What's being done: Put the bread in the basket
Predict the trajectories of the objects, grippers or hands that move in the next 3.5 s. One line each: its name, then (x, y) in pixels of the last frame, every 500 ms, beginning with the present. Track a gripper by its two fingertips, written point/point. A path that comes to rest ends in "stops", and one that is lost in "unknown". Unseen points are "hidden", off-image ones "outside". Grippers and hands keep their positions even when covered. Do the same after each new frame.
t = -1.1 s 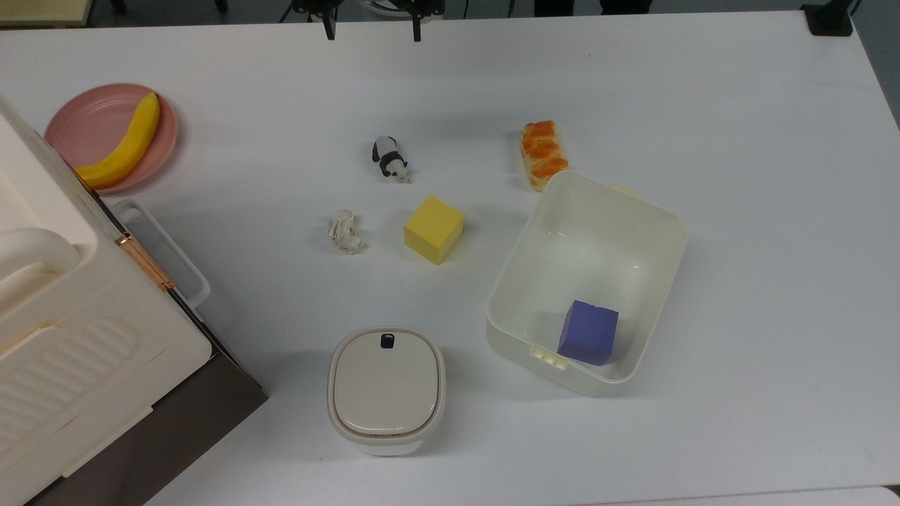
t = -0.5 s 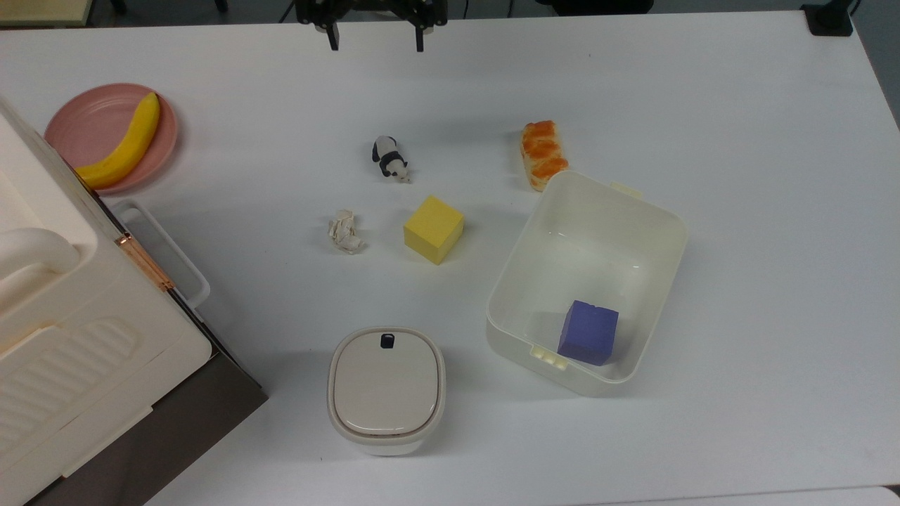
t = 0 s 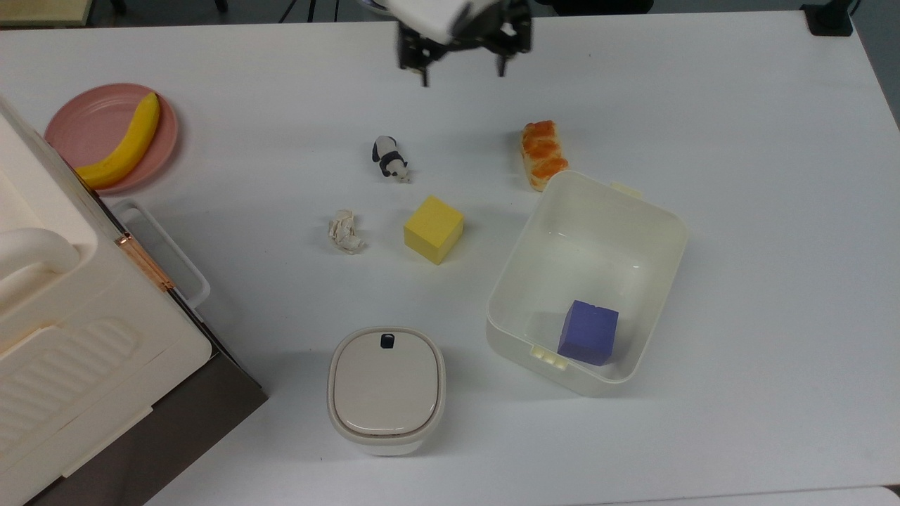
golden bread loaf: (543, 155) (543, 155) (543, 155) (555, 151) (596, 124) (572, 205) (531, 312) (522, 309)
gripper: (427, 80)/(496, 71) (495, 115)/(553, 101) (516, 154)/(566, 143) (532, 155)/(560, 148) (571, 125)/(609, 117) (563, 176)/(616, 176) (554, 192)/(616, 203) (470, 137)/(540, 142)

